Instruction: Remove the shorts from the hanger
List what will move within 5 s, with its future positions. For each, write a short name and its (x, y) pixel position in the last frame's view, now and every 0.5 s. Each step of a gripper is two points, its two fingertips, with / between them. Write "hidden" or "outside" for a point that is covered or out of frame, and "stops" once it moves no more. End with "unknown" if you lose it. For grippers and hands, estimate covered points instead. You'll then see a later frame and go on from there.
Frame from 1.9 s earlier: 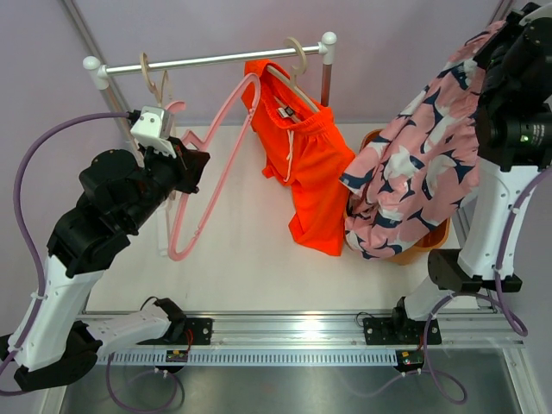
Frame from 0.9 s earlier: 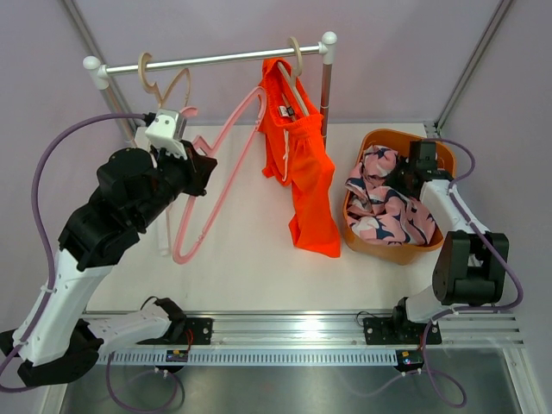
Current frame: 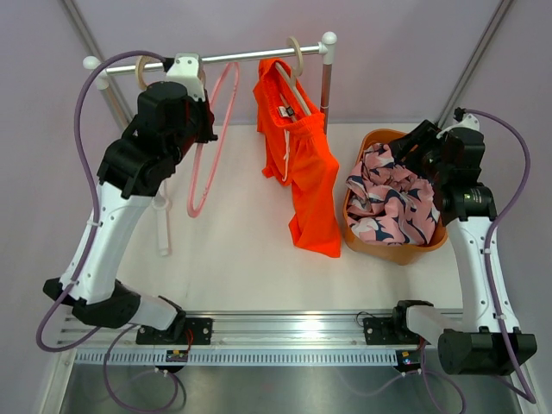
pink hanger: (210, 134) (207, 104) (207, 105) (202, 113) (204, 115) (202, 119) (200, 120) (202, 118) stops
robot's left gripper: (211, 117)/(212, 117) (207, 88)/(207, 88) (205, 91)/(206, 91) (198, 95)/(205, 95) (170, 86)/(190, 85) (159, 83)/(180, 83) (233, 97)/(254, 101) (273, 98)/(296, 100) (279, 84)/(304, 82) (284, 85)/(309, 83) (288, 83)/(306, 83)
robot's right gripper: (391, 143)/(407, 153) (390, 142)/(406, 152) (388, 143)/(403, 152) (388, 145)/(403, 154) (387, 165)/(404, 173) (374, 199)/(392, 209) (372, 189)/(387, 202) (373, 182)/(387, 195) stops

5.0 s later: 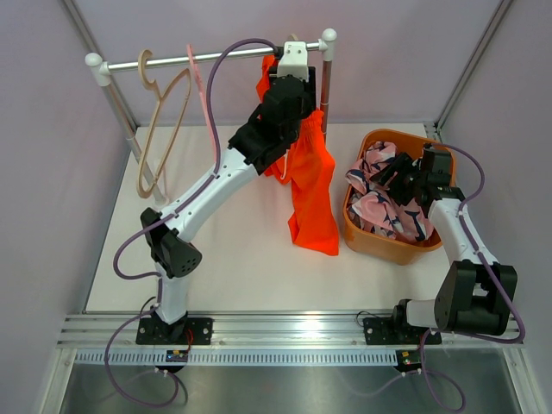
orange shorts: (300, 156) (288, 161) (277, 161) (262, 161) (246, 178) (238, 213) (239, 220) (238, 225) (238, 225) (239, 224) (239, 220)
beige hanger: (297, 103) (290, 107) (279, 109) (264, 110) (252, 129) (244, 167) (239, 177) (237, 183) stops
robot's left gripper: (288, 84)/(306, 84) (285, 85)/(287, 85) (282, 88)/(282, 88) (267, 84)/(267, 84) (259, 108)/(260, 108) (260, 152)/(260, 152) (255, 166)/(255, 166) (254, 172)/(254, 172) (253, 172)/(253, 172) (254, 173)/(255, 173) (249, 177)/(250, 178)
robot's right gripper: (372, 179)/(385, 191) (372, 178)/(385, 190) (373, 177)/(386, 189) (379, 166)/(394, 178) (388, 161)/(404, 172) (325, 161)/(344, 163) (284, 165)/(302, 164) (280, 158)/(297, 158) (280, 160)/(294, 160) (285, 158)/(287, 158) (297, 146)/(297, 146)

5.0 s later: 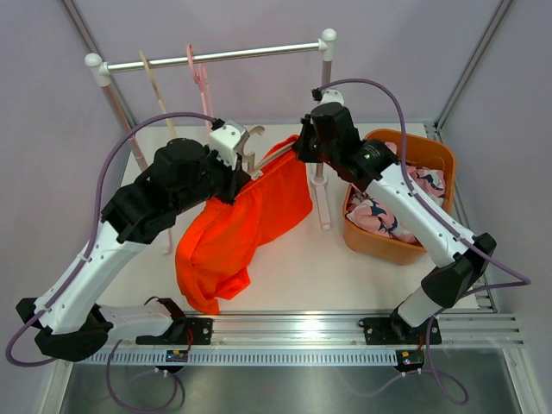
orange shorts: (239, 220) (244, 219) (238, 239) (232, 258) (260, 234) (463, 146) (458, 193) (427, 171) (409, 185) (393, 207) (392, 208)
beige hanger: (239, 185) (242, 186) (245, 175) (247, 164) (244, 160) (237, 163) (236, 165) (238, 169) (239, 173) (245, 176) (253, 159)
robot's left gripper: (249, 177)/(250, 178) (245, 184)/(245, 184) (243, 179)/(243, 179) (243, 163)/(243, 163) (236, 154)/(237, 154) (228, 159)/(228, 159) (229, 159)/(230, 160) (232, 164)/(233, 164) (233, 166)/(233, 166) (243, 166)/(244, 166) (253, 147)/(253, 147)
robot's right gripper: (297, 146)/(297, 146) (312, 140)/(312, 140) (298, 166)/(298, 166) (247, 215)/(247, 215) (295, 149)/(295, 149) outside (503, 75)/(503, 75) (550, 15)/(550, 15) (442, 109)/(442, 109) (387, 191)/(387, 191) (386, 176)/(396, 186)

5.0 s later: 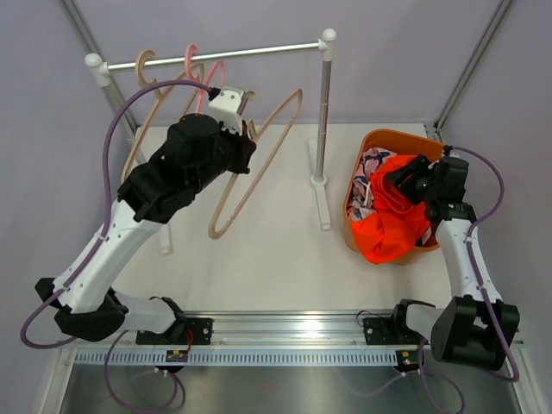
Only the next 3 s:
beige hanger: (254, 158) (247, 124) (247, 105) (250, 104) (248, 109) stops
robot's left gripper: (253, 145)/(254, 145) (248, 108)/(249, 108) (247, 89)/(247, 89) (251, 90)/(252, 90) (248, 96)/(251, 96) (231, 89)/(252, 91) (206, 131)/(240, 143)
robot's right gripper: (386, 175)/(397, 185) (398, 159)/(412, 169) (397, 162)/(410, 172) (396, 164)/(410, 173) (395, 164)/(409, 173) (395, 164)/(410, 174) (386, 162)/(407, 172)

